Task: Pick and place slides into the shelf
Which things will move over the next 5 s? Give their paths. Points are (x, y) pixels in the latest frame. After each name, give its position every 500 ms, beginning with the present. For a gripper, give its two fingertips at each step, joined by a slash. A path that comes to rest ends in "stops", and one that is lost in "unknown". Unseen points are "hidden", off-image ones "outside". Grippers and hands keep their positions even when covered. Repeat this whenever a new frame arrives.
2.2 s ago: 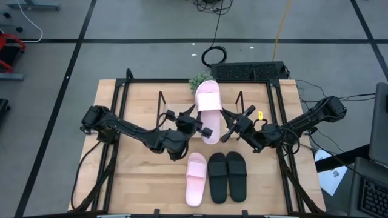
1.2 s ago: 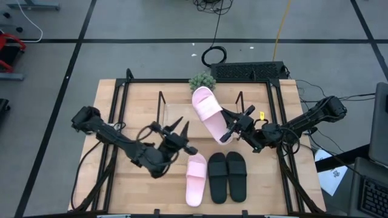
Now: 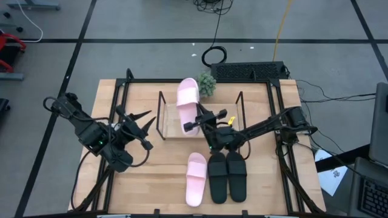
pink slide sandal: (189, 107) (185, 113) (181, 113) (178, 113) (177, 114) (177, 114) (174, 114) (172, 114) (170, 114) (169, 115) (167, 116)
robot's left gripper: (152, 110)/(157, 116) (146, 106)/(150, 111) (140, 101)/(143, 107) (140, 102)/(143, 108) (140, 102)/(143, 108) (140, 102)/(143, 108) (140, 102)/(143, 108) (140, 104)/(144, 110) stops
robot's right gripper: (198, 103)/(198, 103) (197, 109)/(197, 109) (190, 106)/(190, 106) (184, 107)/(184, 107) (186, 109)/(186, 109) (185, 109)/(185, 109) (184, 107)/(184, 107) (179, 108)/(179, 108) (177, 109)/(177, 109) (176, 111)/(177, 111) (175, 113)/(176, 112)

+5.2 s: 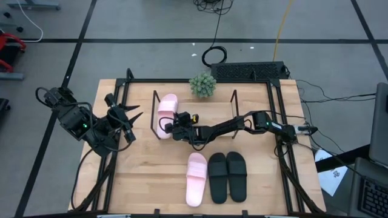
robot's left gripper: (141, 106)/(144, 112) (141, 106)/(144, 112) (141, 106)/(144, 112) (141, 106)/(144, 112) (141, 107)/(144, 112) (150, 127)/(152, 134) (173, 161)/(175, 167) (182, 184)/(184, 190) (194, 183)/(196, 186) (183, 179)/(185, 182) (181, 177)/(186, 185)
robot's right gripper: (175, 113)/(176, 113) (173, 114)/(174, 113) (174, 113)/(175, 112) (176, 114)/(177, 114) (173, 120)/(174, 119) (191, 132)/(192, 131) (219, 131)/(220, 130) (216, 141)/(216, 139) stops

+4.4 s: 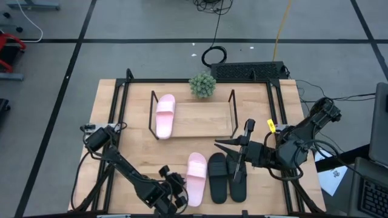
pink slide sandal: (196, 179) (196, 179) (196, 179) (196, 179) (196, 179) (196, 179) (195, 180) (193, 179) (192, 167) (194, 144) (196, 121)
black slide sandal: (218, 178) (218, 178) (218, 178) (218, 178) (218, 178) (218, 178) (222, 183) (225, 187) stops
robot's left gripper: (184, 179)/(186, 182) (181, 179)/(185, 185) (181, 173)/(187, 181) (185, 171)/(190, 179) (186, 168)/(191, 176) (186, 170)/(192, 177) (188, 168)/(192, 172) (191, 169)/(191, 170) (189, 161)/(189, 161) (192, 111)/(192, 111) (193, 106)/(193, 106)
robot's right gripper: (215, 143)/(216, 141) (215, 143)/(216, 141) (215, 143)/(216, 141) (215, 143)/(216, 141) (215, 143)/(216, 141) (215, 143)/(215, 142) (215, 143)/(215, 141) (215, 143)/(215, 142) (215, 144)/(215, 142) (221, 139)/(222, 137) (233, 144)/(233, 142)

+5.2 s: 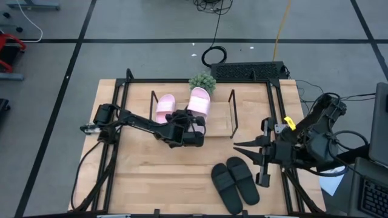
pink slide sandal: (197, 111) (192, 112) (188, 113) (186, 114) (186, 114) (185, 115) stops
robot's left gripper: (190, 105)/(190, 105) (183, 107)/(183, 107) (179, 107)/(179, 107) (178, 105)/(178, 105) (178, 106)/(178, 106) (176, 107)/(176, 107) (176, 108)/(176, 108) (176, 109)/(176, 109) stops

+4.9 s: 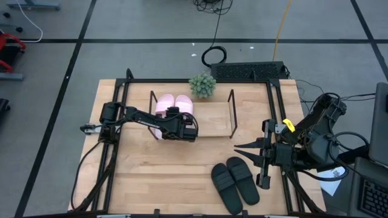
robot's left gripper: (173, 109)/(177, 109) (173, 110)/(178, 110) (174, 111)/(179, 111) (174, 111)/(179, 112) (174, 111)/(178, 111) (175, 114)/(180, 115) (177, 126)/(182, 129) (163, 119)/(167, 123) (143, 117)/(146, 123) (139, 129)/(141, 136) (134, 123)/(136, 130)
robot's right gripper: (235, 149)/(235, 147) (235, 149)/(235, 147) (235, 149)/(235, 147) (235, 149)/(235, 147) (234, 149)/(235, 147) (234, 150)/(234, 148) (232, 152)/(233, 150) (204, 163)/(204, 162) (178, 148)/(178, 146) (175, 131)/(176, 129) (169, 121)/(170, 117)

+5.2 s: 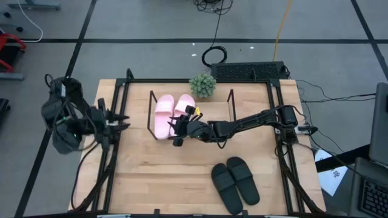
robot's left gripper: (131, 118)/(132, 124) (127, 110)/(129, 117) (125, 104)/(126, 111) (125, 104)/(126, 110) (125, 104)/(126, 110) (125, 105)/(126, 112) stops
robot's right gripper: (169, 121)/(170, 117) (170, 120)/(171, 116) (178, 116)/(181, 112) (182, 115)/(188, 108) (180, 116)/(186, 109) (180, 114)/(185, 107) (184, 111)/(189, 104) (186, 108)/(190, 104) (187, 108)/(187, 108) (184, 109)/(185, 109) (183, 112)/(183, 111)

